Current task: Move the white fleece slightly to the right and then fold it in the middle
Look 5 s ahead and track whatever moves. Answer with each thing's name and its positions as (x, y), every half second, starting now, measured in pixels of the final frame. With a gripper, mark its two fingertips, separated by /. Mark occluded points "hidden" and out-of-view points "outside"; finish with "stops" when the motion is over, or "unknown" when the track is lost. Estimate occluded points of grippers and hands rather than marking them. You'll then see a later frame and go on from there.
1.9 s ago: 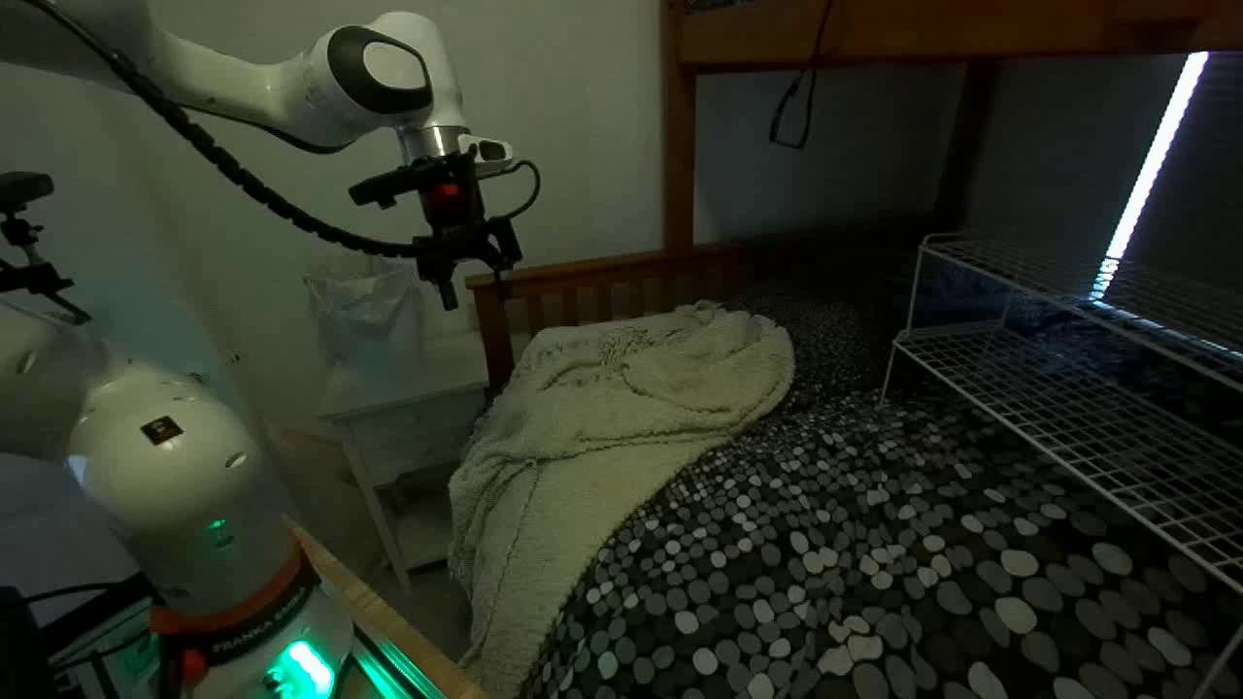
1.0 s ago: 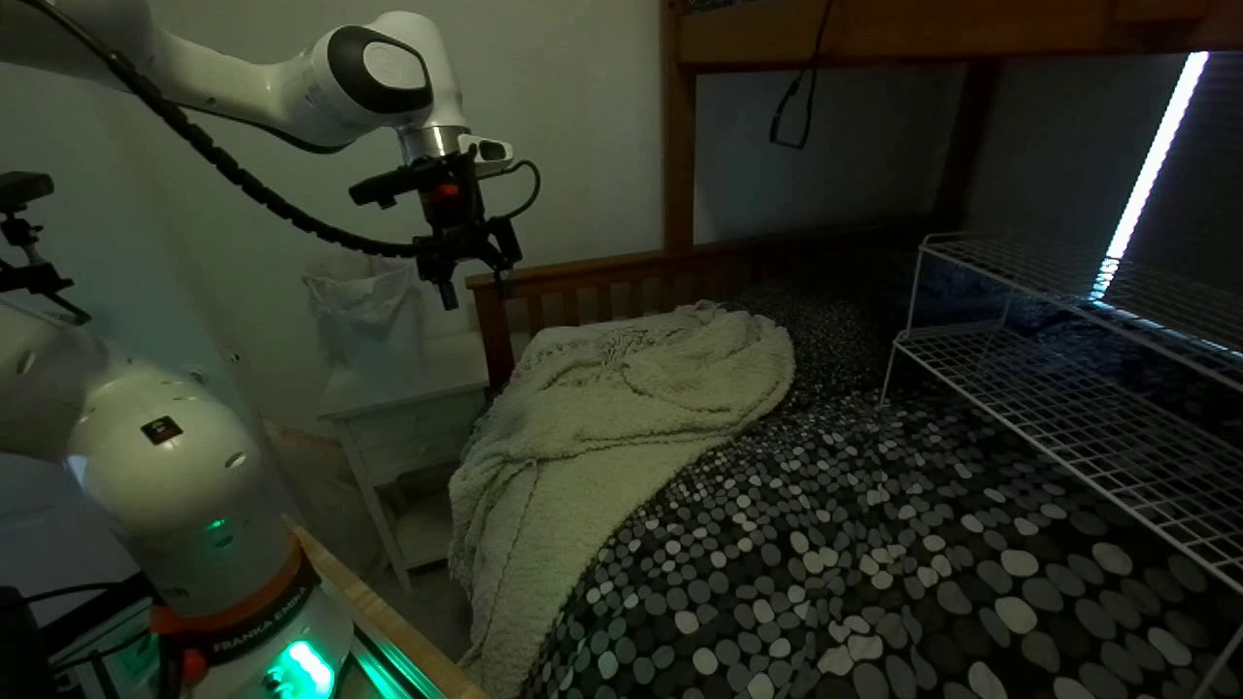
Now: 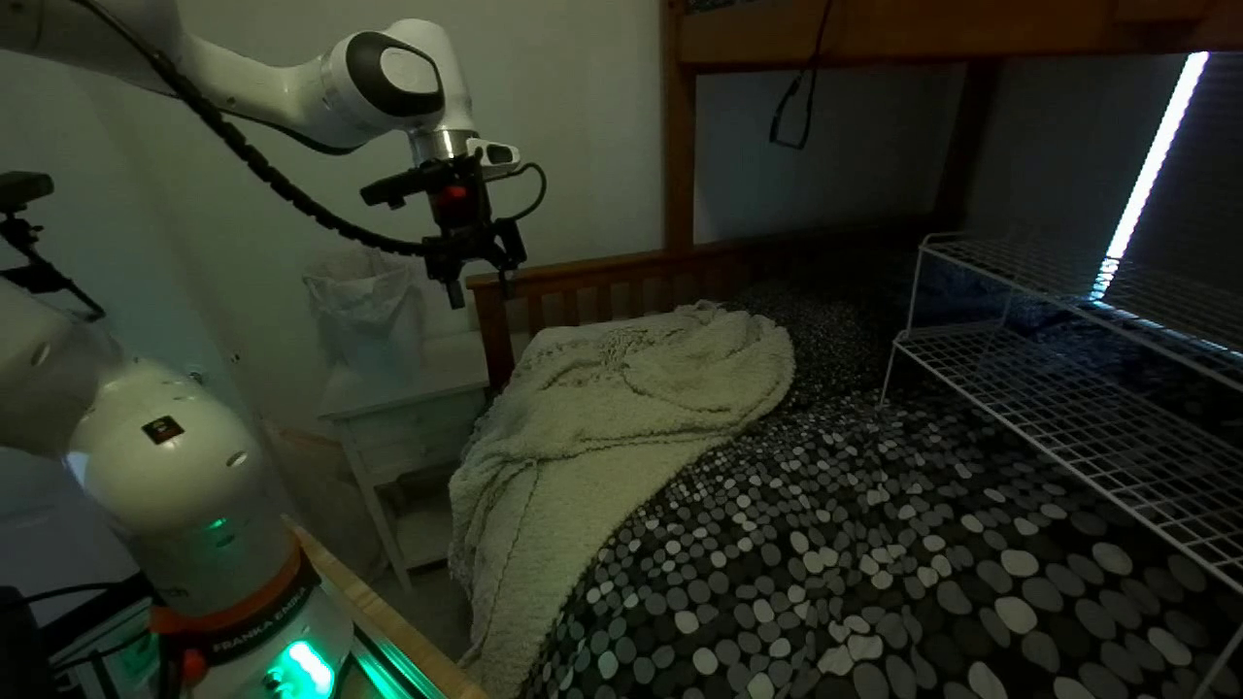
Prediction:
gripper: (512, 300)/(463, 309) (537, 303)/(500, 308) (614, 313)/(577, 312) (628, 319)/(590, 316) (661, 347)/(623, 336) (749, 384)/(709, 367) (762, 383)/(721, 366) (765, 403)/(726, 385) (771, 416)/(734, 394) (756, 402)/(739, 389) (752, 387)/(748, 384)

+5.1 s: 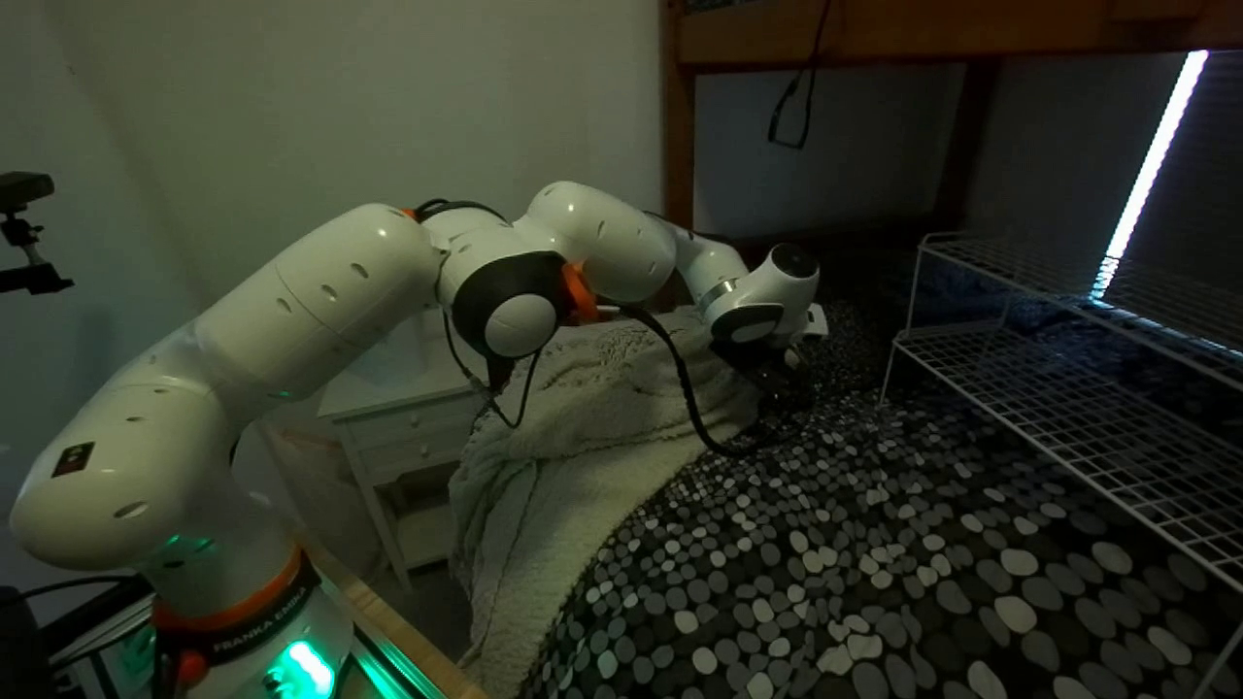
white fleece blanket: (588, 433) (594, 431) (598, 428) (609, 430) (635, 440) (691, 463) (765, 509) (783, 525) (789, 542) (792, 559) (792, 574)
gripper: (756, 383)/(752, 380) (815, 319)/(810, 316) (826, 292)/(820, 291) (835, 347)/(829, 344) (896, 412)/(891, 408) (1049, 455)/(1040, 449) outside outside outside outside outside

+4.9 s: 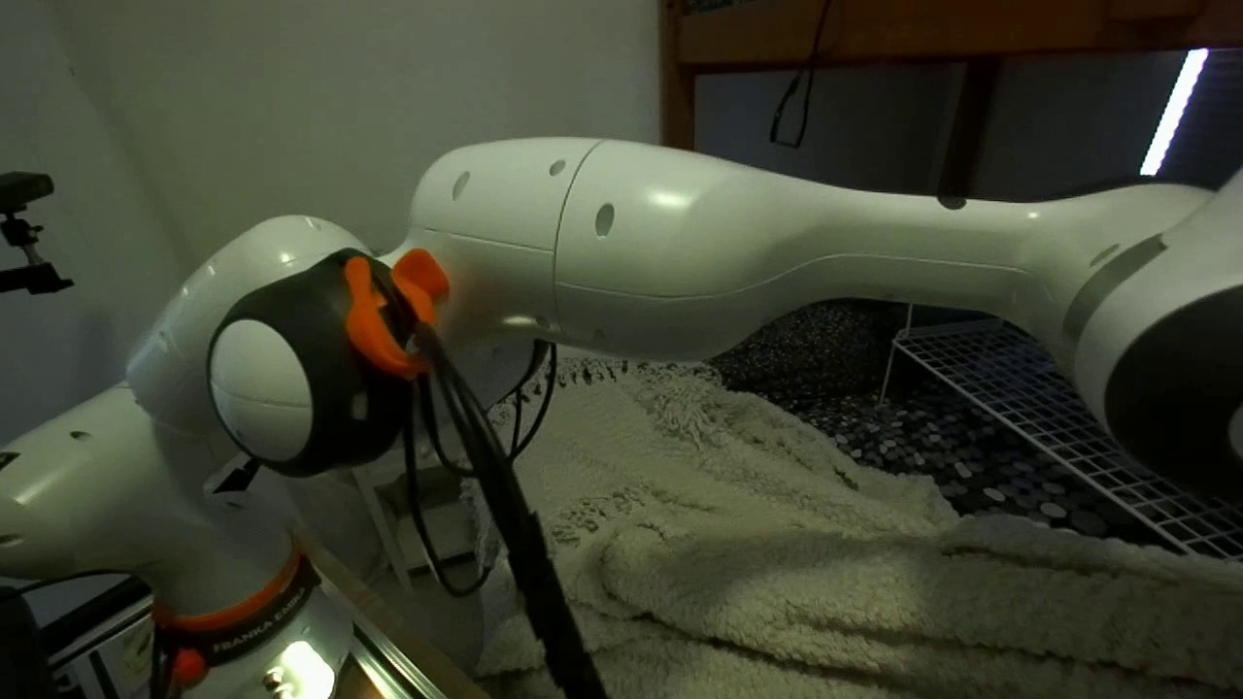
white fleece blanket: (792, 573) (792, 578) (816, 565) (843, 534) (841, 528) (777, 473) (742, 464) (742, 480) (716, 488) (689, 496) (671, 500)
gripper: outside outside outside (1173, 339)/(1159, 331) (1140, 341)/(1127, 333) (925, 200)/(916, 197) (856, 177)/(847, 175) (868, 214)/(860, 212) (854, 218)/(846, 215) (723, 236)/(717, 234) (633, 282)/(628, 280)

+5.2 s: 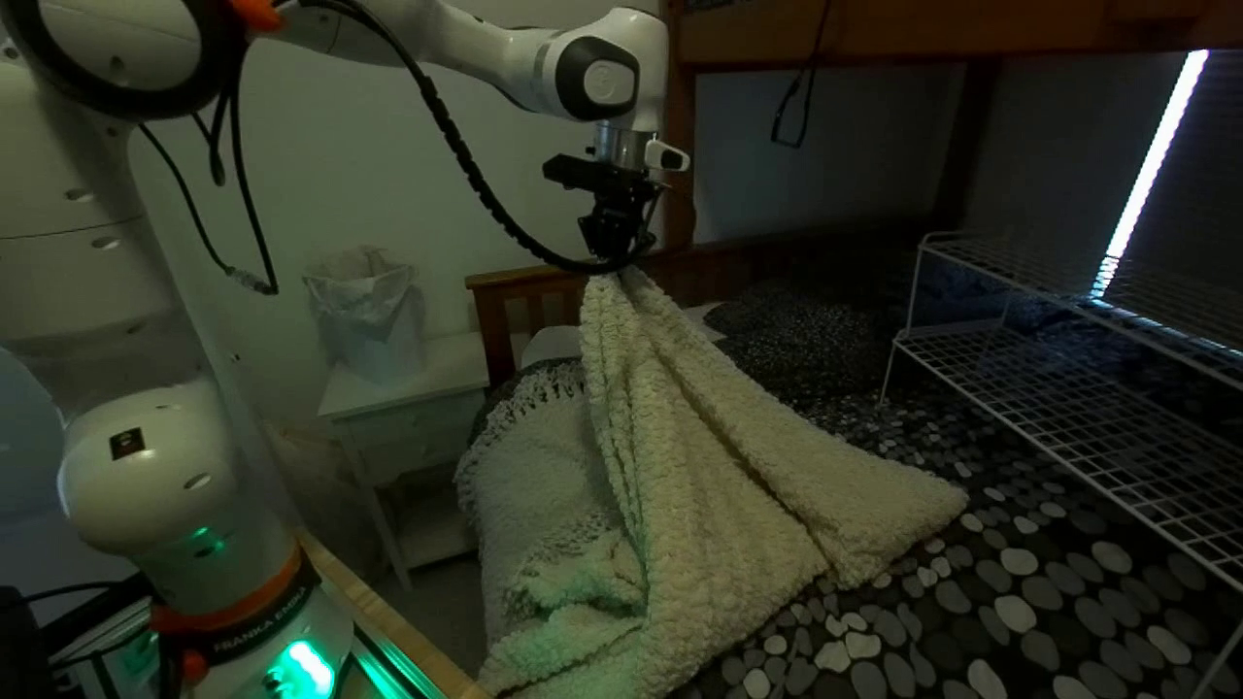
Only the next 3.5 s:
gripper: (615, 288)/(609, 287) (629, 326)/(624, 326) (631, 333)/(626, 333) (624, 349)/(620, 348) (620, 382)/(616, 381) (625, 350)/(601, 343) (589, 287)/(550, 284) (580, 288)/(540, 289)

